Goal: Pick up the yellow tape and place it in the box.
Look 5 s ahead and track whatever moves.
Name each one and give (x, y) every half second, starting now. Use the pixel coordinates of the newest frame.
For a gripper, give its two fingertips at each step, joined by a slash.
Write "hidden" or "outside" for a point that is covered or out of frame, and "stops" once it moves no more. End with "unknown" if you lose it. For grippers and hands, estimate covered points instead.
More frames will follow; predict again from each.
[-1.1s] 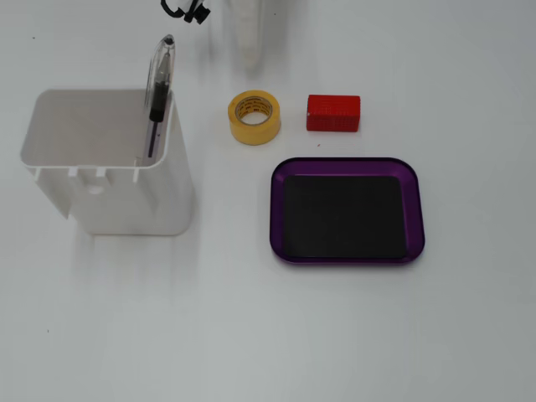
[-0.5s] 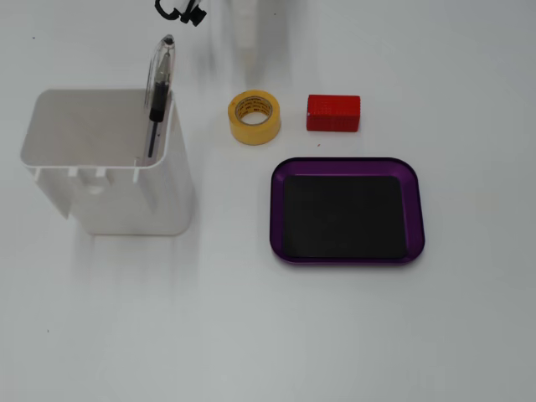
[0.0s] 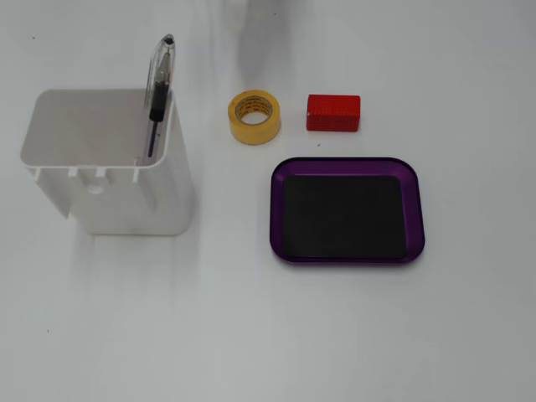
yellow tape roll: (255, 117) (255, 117) (255, 114) (237, 116) (231, 114) (231, 113) (231, 113) (231, 111) (233, 99) (296, 104) (340, 164)
white robot gripper: (237, 31)/(238, 28) (273, 69)/(271, 64) (276, 109)/(272, 86) (256, 113)/(255, 87) (247, 78)/(247, 67) (246, 75)/(246, 64) (244, 100)/(244, 79) (228, 102)/(229, 81) (232, 97)/(233, 84) (293, 102)/(292, 91) (336, 162)/(334, 150)

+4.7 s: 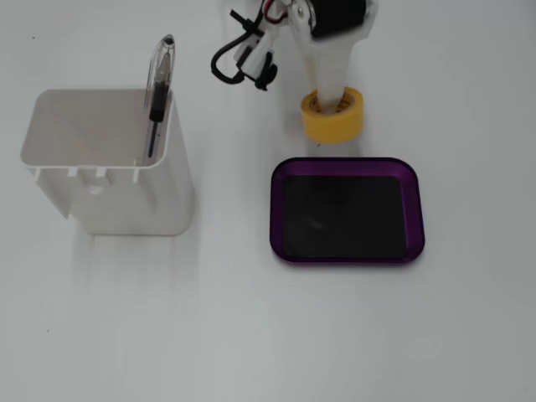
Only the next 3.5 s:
yellow tape roll: (332, 115) (345, 198) (316, 201) (304, 203) stops
white robot gripper: (328, 113)/(327, 102) (341, 195)/(339, 182) (309, 200)/(309, 178) outside outside (263, 67)/(263, 61) stops

